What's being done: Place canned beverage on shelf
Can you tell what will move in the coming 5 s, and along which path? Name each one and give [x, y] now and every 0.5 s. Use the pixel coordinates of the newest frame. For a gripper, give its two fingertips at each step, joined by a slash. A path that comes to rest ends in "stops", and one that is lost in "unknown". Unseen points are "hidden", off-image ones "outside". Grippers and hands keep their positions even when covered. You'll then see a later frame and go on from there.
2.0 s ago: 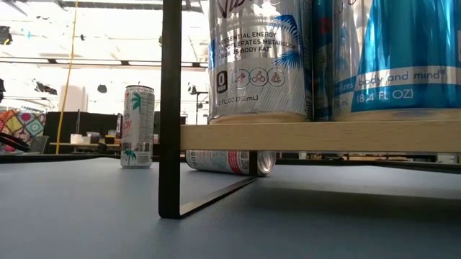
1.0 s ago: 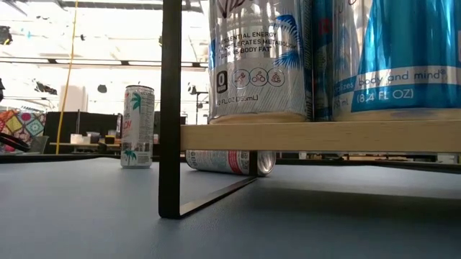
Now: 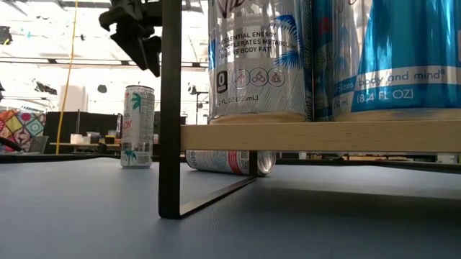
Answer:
white slim can with green palm print: [137, 127] [137, 127] [137, 127] [137, 127] [140, 126] [146, 123] [150, 96] [160, 76] [173, 63] [179, 54] [179, 52]
robot's left gripper: [160, 76]/[149, 69] [158, 71]/[151, 61] [136, 87]/[133, 78] [127, 111]/[123, 103] [143, 126]/[145, 119] [150, 127]/[155, 118] [156, 99]/[166, 91] [165, 71]/[177, 66] [179, 65]/[191, 59] [183, 55]/[195, 50] [186, 52]/[196, 46]
robot's right gripper: [306, 0]/[310, 17] outside/[310, 15] outside/[310, 14] outside/[309, 15] outside/[309, 15] outside/[285, 3] outside outside outside/[212, 5] outside/[203, 6] [188, 15]/[192, 25]

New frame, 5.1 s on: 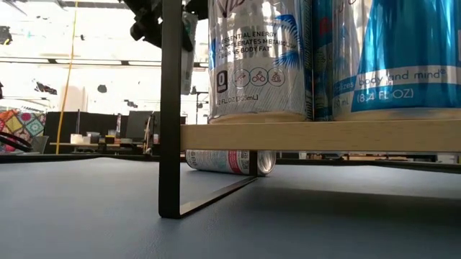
robot's left gripper: [184, 53]/[195, 48] [194, 46]/[202, 39] [202, 47]/[209, 39] [201, 38]/[205, 22] [189, 4]/outside [187, 7]/outside [187, 12]/outside [189, 12]/outside [188, 14]/outside [187, 19]/[199, 2] [186, 21]/[198, 4]
robot's right gripper: [188, 15]/[193, 25] [187, 11]/[190, 22] [196, 22]/[197, 30] [206, 11]/[206, 20] outside/[262, 3] outside outside outside outside outside outside

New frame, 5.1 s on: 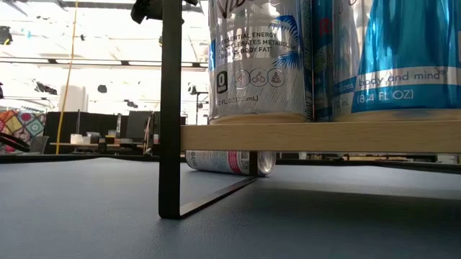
robot's left gripper: [187, 21]/[199, 4] [187, 21]/[199, 4] [187, 21]/[198, 4] [187, 21]/[198, 4] [187, 21]/[198, 5] [187, 21]/[198, 5] [187, 21]/[198, 5] [187, 21]/[198, 4] [182, 35]/[195, 16] [198, 67]/[202, 56] [207, 104]/[203, 96]
robot's right gripper: outside outside outside outside outside outside outside outside outside/[374, 4] [326, 14]/[333, 26] [297, 46]/[305, 56]

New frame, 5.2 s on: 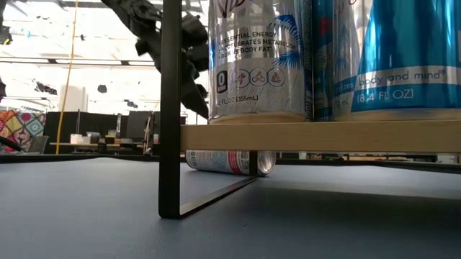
white Celsius can with red band: [230, 157] [230, 157] [230, 157] [225, 156] [208, 146] [193, 127] [186, 122] [182, 127] [181, 130] stops
robot's left gripper: [211, 117]/[207, 105] [222, 126]/[213, 115] [226, 151]/[215, 142] [204, 165]/[192, 164] [194, 141]/[182, 146] [198, 104]/[181, 114] [201, 98]/[182, 105] [184, 117]/[163, 124] [196, 120]/[171, 131] [207, 117]/[184, 133] [206, 121]/[182, 137]
robot's right gripper: [295, 51]/[304, 62] [295, 54]/[304, 64] [294, 57]/[304, 67] [293, 56]/[303, 66] [293, 56]/[303, 66] [286, 50]/[296, 61] stops

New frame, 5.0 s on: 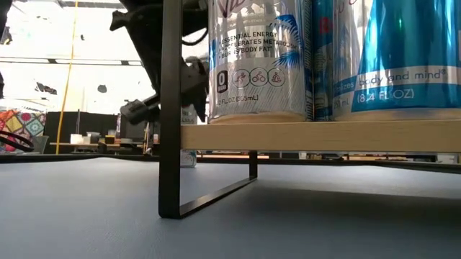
robot's left gripper: [206, 121]/[182, 137] [207, 95]/[182, 110] [181, 29]/[179, 33] [153, 17]/[160, 8] [150, 27]/[156, 19] [148, 31]/[153, 23] [148, 31]/[153, 24] [147, 31]/[153, 24] [147, 30]/[154, 24] [149, 27]/[157, 21] [153, 23]/[162, 16]
robot's right gripper: [289, 52]/[294, 60] [282, 49]/[289, 57] [219, 29]/[229, 45] [180, 63]/[194, 73] [177, 89]/[190, 96] [173, 103]/[185, 109] [174, 104]/[186, 109] [180, 104]/[189, 108] [223, 34]/[231, 41] outside/[337, 6] outside/[380, 4]

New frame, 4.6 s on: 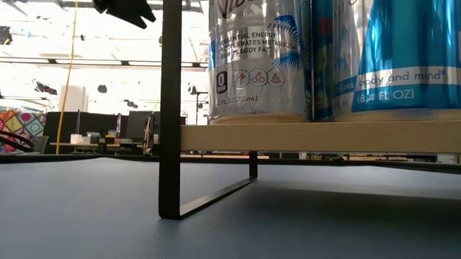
robot's left gripper: [150, 26]/[158, 20] [153, 23]/[162, 15] [155, 24]/[166, 17] [156, 28]/[169, 20] [172, 31]/[186, 22] [172, 28]/[187, 18] stops
robot's right gripper: outside/[352, 7] outside/[391, 3] [451, 0]/[459, 20] outside outside outside outside outside outside outside outside

